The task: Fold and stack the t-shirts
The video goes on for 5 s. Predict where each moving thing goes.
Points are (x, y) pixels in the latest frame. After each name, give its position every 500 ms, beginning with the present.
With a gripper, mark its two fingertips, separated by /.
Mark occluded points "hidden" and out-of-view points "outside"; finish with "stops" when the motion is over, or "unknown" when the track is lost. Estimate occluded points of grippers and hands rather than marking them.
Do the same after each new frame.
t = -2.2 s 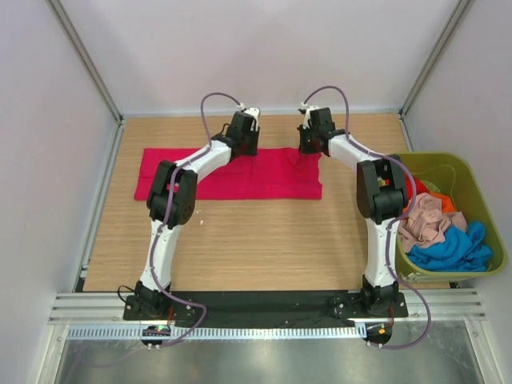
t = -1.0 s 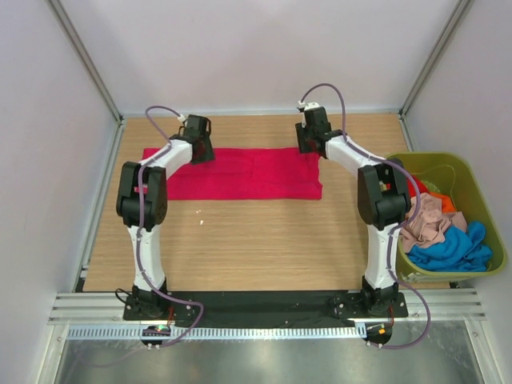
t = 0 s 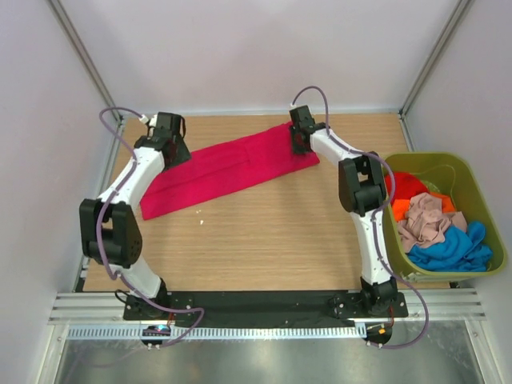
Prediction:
robot's left gripper: (171, 166)/(185, 160) (203, 201)/(215, 200) (195, 199)/(207, 198) (191, 191)/(202, 189) (187, 197)/(197, 195) (194, 196)/(206, 194) (201, 205)/(213, 204) (191, 209)/(203, 208) (193, 203)/(206, 201) (198, 212)/(211, 211) (197, 212)/(207, 215)
robot's right gripper: (297, 152)/(303, 151) (299, 146)/(312, 150) (310, 156)/(321, 162) (315, 159)/(316, 159) (316, 148)/(316, 148) (314, 146)/(321, 149) (297, 156)/(297, 156) (299, 157)/(299, 157) (312, 149)/(312, 150) (316, 140)/(316, 140) (321, 140)/(323, 141)

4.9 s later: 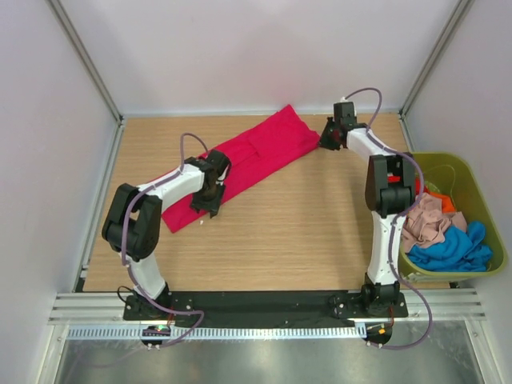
crimson t-shirt: (236, 168) (236, 168) (236, 168) (242, 176) (246, 183) (246, 183) (245, 182) (245, 181) (246, 182) (249, 184) (253, 186)
robot's left gripper: (200, 213)/(211, 216) (197, 210)/(204, 212) (200, 215)/(203, 216) (215, 226)/(215, 226) (231, 247)/(231, 248) (247, 228)/(250, 229) (232, 234)/(241, 237) (232, 238)/(240, 243) (226, 240)/(233, 245) (222, 251)/(225, 253) (260, 258)/(260, 258)
robot's right gripper: (318, 144)/(321, 145) (328, 130)/(331, 131) (334, 137)/(338, 138) (332, 152)/(339, 156) (317, 160)/(324, 166) (311, 153)/(318, 159) (310, 143)/(311, 144) (305, 134)/(309, 138) (310, 143)/(318, 149) (321, 134)/(330, 140) (333, 159)/(344, 166)

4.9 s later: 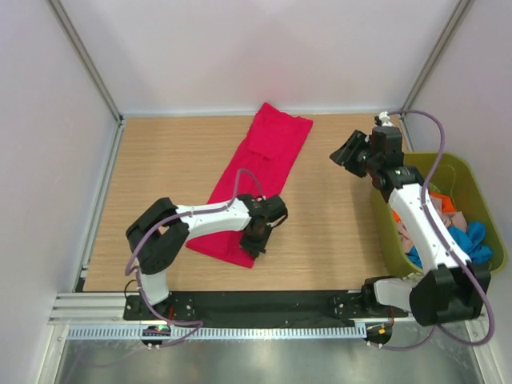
crimson t-shirt: (252, 186) (262, 187) (262, 187) (262, 187) (262, 187) (266, 190) (270, 195) stops
robot's left gripper: (255, 258)/(255, 258) (289, 252)/(297, 255) (209, 239)/(219, 238) (209, 251)/(218, 249) (214, 251)/(219, 250) (224, 254)/(224, 254) (230, 268)/(234, 268) (222, 272)/(230, 271) (228, 272)/(233, 272) (230, 275)/(230, 275) (232, 274)/(232, 274)
robot's right gripper: (332, 156)/(343, 162) (338, 207)/(351, 212) (303, 246)/(314, 249) (281, 257)/(292, 259) (280, 262)/(287, 263) (289, 262)/(289, 262) (307, 268)/(315, 270) (298, 273)/(308, 275) (298, 276)/(307, 277) (302, 278)/(302, 278) (302, 276)/(302, 276)

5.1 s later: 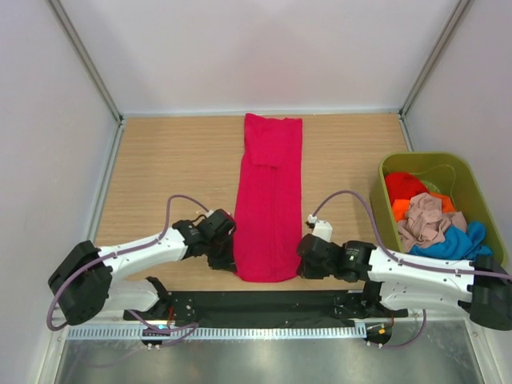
crimson t-shirt: (270, 198) (270, 190) (270, 179) (270, 171) (270, 166) stops
robot's left gripper: (236, 270)/(236, 270) (237, 246)/(237, 246) (243, 212)/(243, 212) (240, 179)/(240, 179) (240, 175)/(240, 175) (245, 169)/(245, 169) (244, 170)/(246, 170) (225, 165)/(230, 163) (240, 171)/(245, 169) (233, 167)/(239, 164) (236, 166)/(243, 164)
robot's right gripper: (299, 272)/(299, 272) (296, 253)/(296, 253) (300, 213)/(300, 213) (297, 187)/(297, 187) (297, 174)/(297, 174) (302, 175)/(302, 175) (302, 174)/(303, 174) (296, 164)/(306, 165) (293, 175)/(298, 175) (297, 173)/(304, 174) (301, 170)/(310, 171)

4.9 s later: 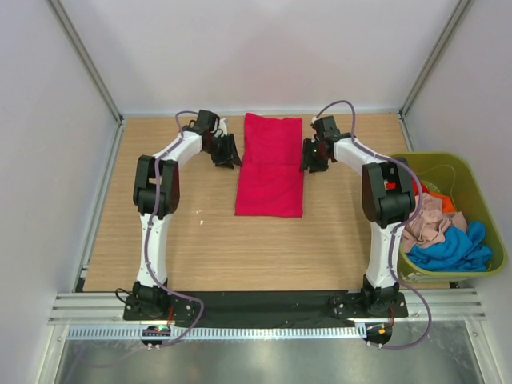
crimson t-shirt: (270, 166) (270, 166) (270, 166) (270, 166) (270, 167) (268, 177) (269, 181) (269, 181) (269, 181) (269, 185) (270, 190)
robot's left gripper: (236, 167)/(242, 165) (241, 163)/(241, 163) (229, 168)/(231, 167) (225, 200)/(231, 197) (238, 207)/(238, 207) (237, 223)/(237, 223) (229, 233)/(236, 230) (234, 232)/(241, 228) (234, 233)/(240, 230) (239, 234)/(239, 234) (238, 243)/(238, 243)
robot's right gripper: (300, 170)/(309, 172) (301, 170)/(306, 171) (303, 168)/(313, 171) (299, 199)/(311, 203) (300, 211)/(303, 211) (306, 219)/(306, 219) (307, 226)/(316, 229) (303, 229)/(312, 233) (300, 229)/(308, 232) (306, 232)/(306, 232) (312, 234)/(312, 234)

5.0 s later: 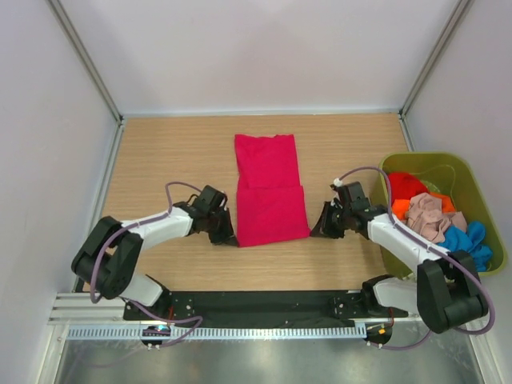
crimson t-shirt: (270, 190) (271, 190) (271, 180) (270, 170) (269, 165) (266, 153) (266, 153) (266, 153) (266, 153) (266, 154) (275, 170)
robot's left gripper: (238, 243)/(238, 243) (237, 238)/(237, 238) (241, 201)/(241, 201) (240, 150)/(240, 150) (240, 136)/(240, 136) (238, 117)/(239, 116) (225, 140)/(229, 137) (232, 163)/(237, 161) (235, 170)/(239, 168) (236, 173)/(236, 173) (227, 200)/(227, 200)
robot's right gripper: (312, 234)/(312, 234) (315, 232)/(315, 232) (311, 196)/(311, 196) (301, 150)/(301, 150) (296, 138)/(296, 138) (295, 127)/(295, 127) (294, 142)/(305, 146) (291, 168)/(298, 171) (289, 173)/(295, 175) (291, 179)/(291, 179) (300, 207)/(302, 207)

